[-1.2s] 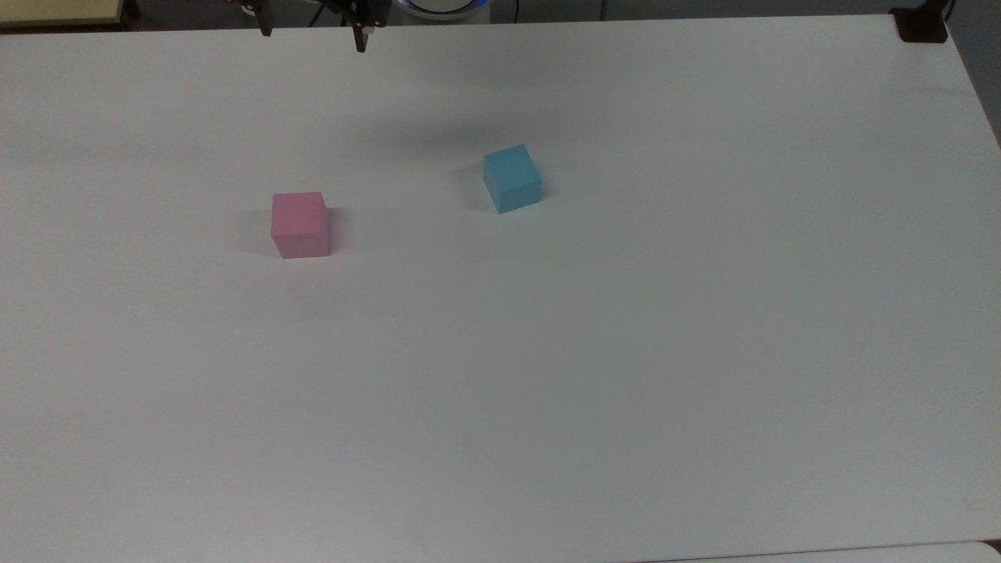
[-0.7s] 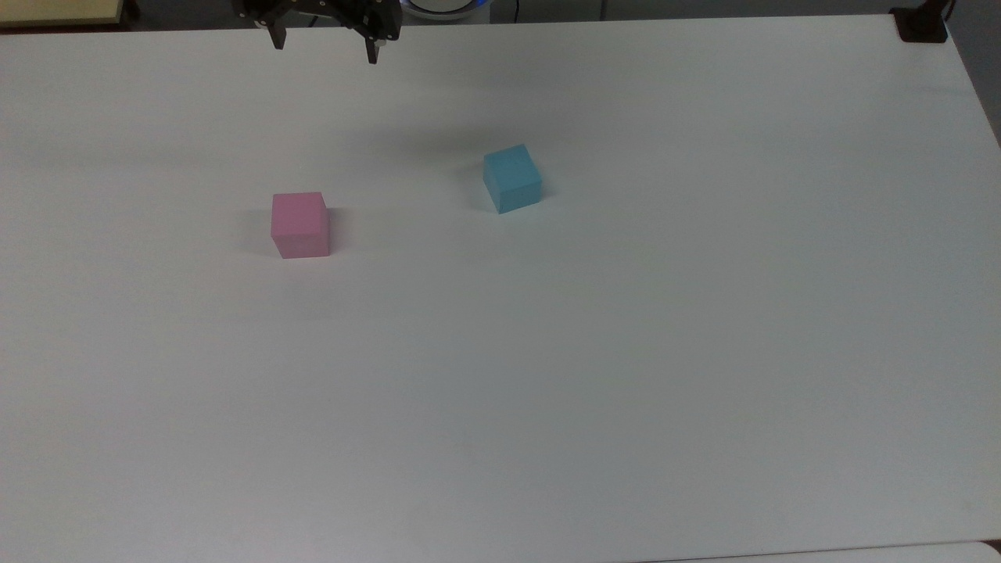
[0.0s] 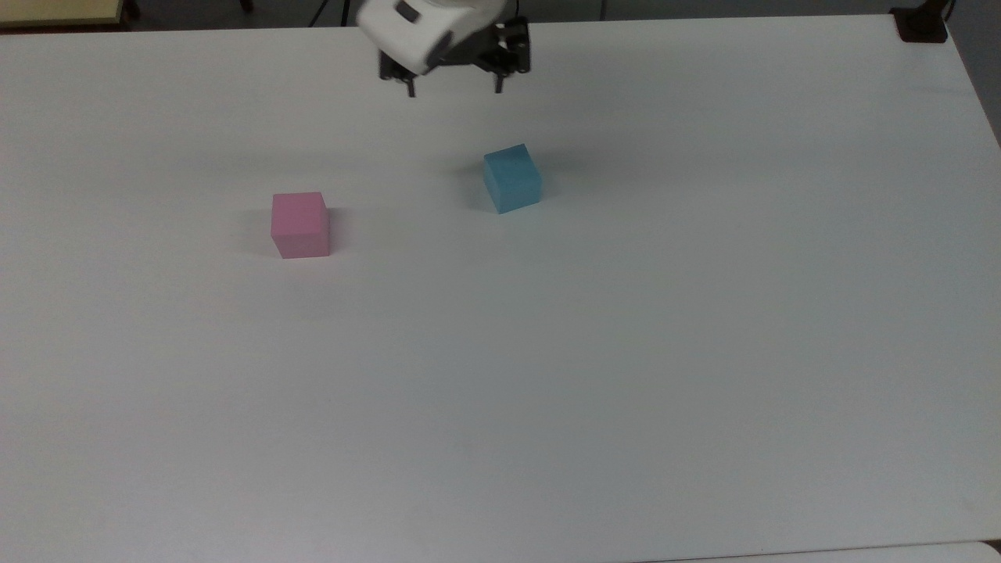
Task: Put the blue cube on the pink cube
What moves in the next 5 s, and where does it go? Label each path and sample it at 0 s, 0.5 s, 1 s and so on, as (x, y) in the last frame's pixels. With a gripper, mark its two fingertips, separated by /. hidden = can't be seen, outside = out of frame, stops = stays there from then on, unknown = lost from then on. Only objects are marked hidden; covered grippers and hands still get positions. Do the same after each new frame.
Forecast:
blue cube: (513, 178) (513, 178) (513, 178) (510, 171) (442, 123) (319, 146) (277, 194) (278, 199) (285, 199) stops
gripper: (410, 88)/(489, 86) (476, 144)/(543, 133) (492, 188)/(551, 173) (501, 185)/(537, 176) (418, 126)/(461, 120) (282, 146)/(328, 145) (256, 201)/(300, 202) (258, 200)/(301, 201) (265, 200)/(308, 199) (249, 197)/(321, 197) (275, 97)/(357, 109)

